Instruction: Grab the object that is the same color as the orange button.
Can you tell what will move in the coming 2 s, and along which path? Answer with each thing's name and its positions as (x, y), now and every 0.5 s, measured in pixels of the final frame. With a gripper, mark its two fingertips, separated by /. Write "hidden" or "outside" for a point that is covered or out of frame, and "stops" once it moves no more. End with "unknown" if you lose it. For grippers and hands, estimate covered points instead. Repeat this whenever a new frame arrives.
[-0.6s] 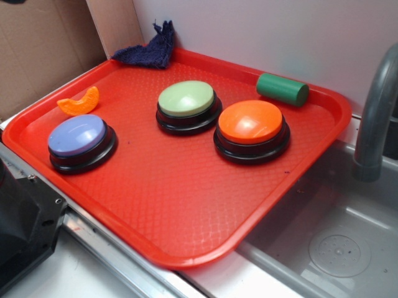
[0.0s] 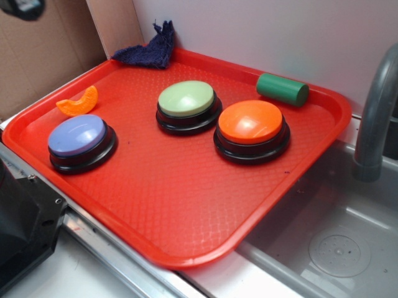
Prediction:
robot's right gripper: (6, 6)/(37, 16) (30, 48)/(63, 62) (57, 91)/(83, 102) (78, 109)/(104, 117) (83, 108)/(99, 115)

